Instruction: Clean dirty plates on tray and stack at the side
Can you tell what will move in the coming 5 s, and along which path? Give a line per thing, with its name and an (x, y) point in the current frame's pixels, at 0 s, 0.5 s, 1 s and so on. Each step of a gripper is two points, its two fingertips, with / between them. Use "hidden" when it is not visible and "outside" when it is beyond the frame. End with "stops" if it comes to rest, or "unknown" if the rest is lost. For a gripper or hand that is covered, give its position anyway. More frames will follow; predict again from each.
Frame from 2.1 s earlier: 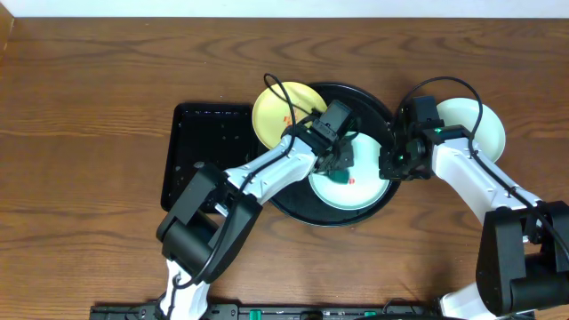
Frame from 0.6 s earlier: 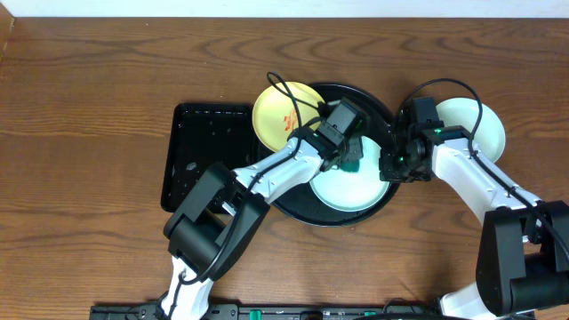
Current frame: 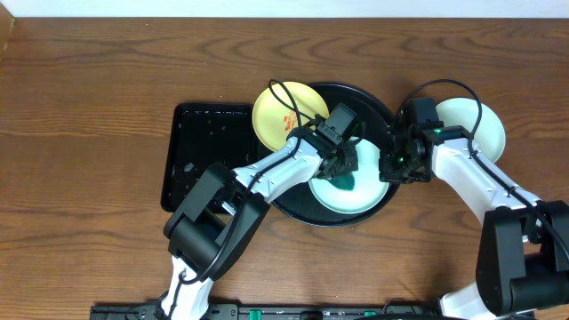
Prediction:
pale green plate: (349, 175) (349, 175) (348, 175) (347, 174) (347, 175) (347, 177) (346, 177) (346, 177) (353, 167) (371, 141) (414, 110)
green and yellow sponge: (343, 175) (345, 174) (341, 169) (337, 165) (344, 175) (339, 180) (275, 153) (213, 148) (204, 160) (204, 168) (203, 175)
robot's left gripper: (349, 166)/(352, 166) (353, 162)/(356, 162) (336, 156)/(338, 155) (354, 178)/(357, 178) (348, 156)/(351, 155) (349, 182)/(352, 182) (276, 132)/(279, 131) (198, 132)/(201, 131) (198, 152)/(215, 148) (191, 168)/(220, 160) (190, 177)/(220, 169)
robot's right gripper: (387, 174)/(387, 174) (388, 174)/(388, 174) (387, 174)/(387, 174) (387, 174)/(387, 174) (387, 174)/(387, 174) (387, 174)/(387, 174) (387, 171)/(387, 171) (381, 163)/(388, 164) (380, 168)/(380, 168) (411, 139)/(411, 139) (477, 111)/(477, 111)

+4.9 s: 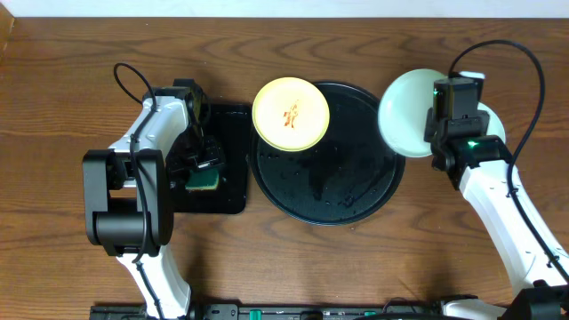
pale green plate: (418, 113) (405, 100) (400, 95) (420, 96) (463, 115) (474, 128) (466, 133) stops
green and yellow sponge: (203, 175) (203, 175) (203, 175) (203, 174) (203, 164) (204, 162) (204, 169) (204, 177) stops
robot's left gripper: (190, 177)/(220, 169) (190, 176)/(220, 168) (190, 176)/(220, 168) (195, 174)/(215, 169) (204, 158)/(206, 158) (206, 155)/(209, 154) (191, 171)/(221, 167) (187, 185)/(220, 180) (187, 188)/(219, 178) (206, 184)/(208, 183) (191, 184)/(217, 175)
robot's right gripper: (460, 115)/(460, 115) (466, 93)/(466, 93) (433, 83)/(433, 83) (448, 87)/(448, 87) (514, 127)/(514, 127) (509, 150)/(509, 150) (483, 138)/(501, 154) (461, 135)/(482, 148) (456, 134)/(479, 147) (456, 134)/(479, 147) (441, 132)/(466, 141)

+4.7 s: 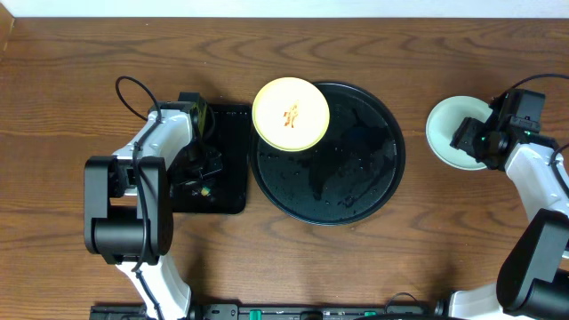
robot's left gripper: (205, 184)/(208, 183) (184, 158)/(217, 147) (186, 154)/(211, 147) (191, 167)/(214, 159) (195, 167)/(213, 161) (195, 166)/(212, 160) (193, 164)/(211, 160) (191, 162)/(210, 158) (195, 162)/(213, 158) stops
robot's right gripper: (456, 134)/(479, 147) (412, 120)/(441, 123) (374, 121)/(401, 116) (376, 122)/(402, 118) stops

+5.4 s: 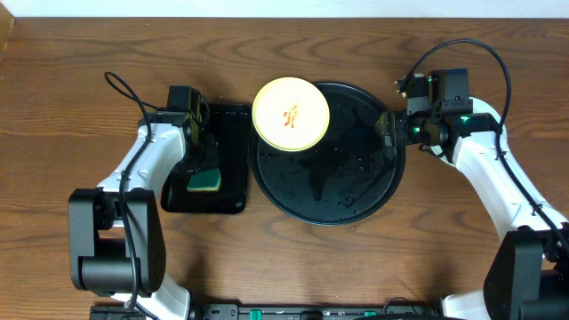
yellow plate: (291, 114) (291, 114) (291, 114) (291, 114) (291, 114) (291, 114) (303, 131) (320, 156) (324, 162) stops
green and yellow sponge: (204, 174) (204, 173) (204, 172) (204, 169) (204, 170) (205, 170) (214, 162) (226, 149) (267, 143) (302, 157) (323, 157)
robot's left gripper: (196, 162)/(211, 159) (205, 162)/(207, 161) (203, 159)/(206, 158) (202, 152)/(204, 152) (204, 153)/(206, 152) (204, 154)/(207, 153) (204, 155)/(207, 154) (218, 144)/(220, 144) (291, 126)/(293, 126) (334, 147)/(336, 146) (310, 157)/(312, 157)
robot's right gripper: (378, 126)/(404, 122) (378, 126)/(404, 122) (378, 126)/(404, 122) (369, 122)/(394, 117) (337, 116)/(361, 113) (321, 119)/(330, 119) (339, 138)/(339, 138) (361, 150)/(361, 150) (361, 150)/(361, 150) (361, 152)/(361, 152) (361, 155)/(361, 155)

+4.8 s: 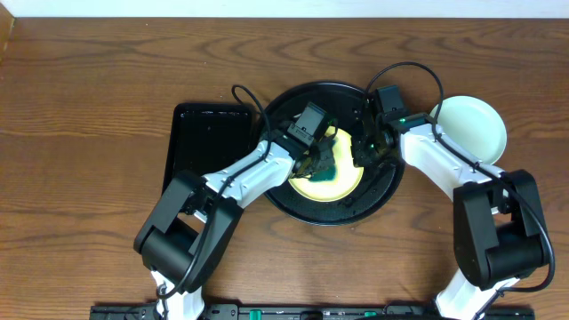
yellow plate: (325, 164) (324, 161) (324, 162) (323, 161) (324, 161) (324, 161) (324, 160) (324, 159) (331, 151) (358, 115) (353, 108)
green and yellow sponge: (324, 165) (321, 145) (322, 159) (313, 156) (321, 165) (305, 170) (263, 159) (222, 149) (210, 161) (209, 167) (209, 167)
robot's left gripper: (323, 159)/(325, 158) (318, 132)/(320, 132) (336, 158)/(338, 158) (303, 148)/(306, 148) (332, 160)/(334, 160) (316, 155)/(318, 155) (296, 133)/(299, 133) (216, 128)/(218, 128) (209, 149)/(211, 148) stops
robot's right gripper: (361, 155)/(361, 155) (361, 155)/(361, 155) (362, 156)/(362, 156) (360, 155)/(360, 155) (361, 155)/(361, 155) (361, 155)/(361, 155) (361, 156)/(362, 156) (360, 158)/(360, 158) (364, 149)/(364, 149) (400, 97)/(400, 97) (366, 87)/(366, 87)

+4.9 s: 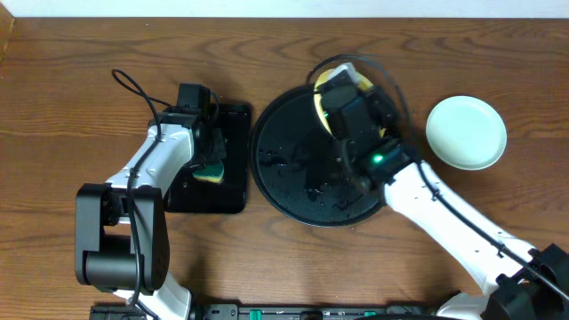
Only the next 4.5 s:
yellow plate: (351, 108) (360, 109) (368, 111) (438, 106) (461, 111) (468, 118) (468, 130) stops
robot's left gripper: (209, 151)/(211, 151) (209, 151)/(211, 151) (209, 151)/(211, 150) (209, 151)/(211, 150) (209, 151)/(211, 150) (209, 151)/(211, 150) (209, 151)/(211, 150) (208, 151)/(212, 150) (190, 157)/(221, 151) (174, 158)/(209, 150)
robot's right gripper: (373, 88)/(373, 88) (360, 87)/(360, 87) (385, 93)/(385, 93) (480, 124)/(480, 124) (507, 134)/(507, 134) (496, 147)/(496, 147) (491, 163)/(492, 163) (481, 131)/(497, 162) (418, 126)/(459, 135) (419, 136)/(465, 140)

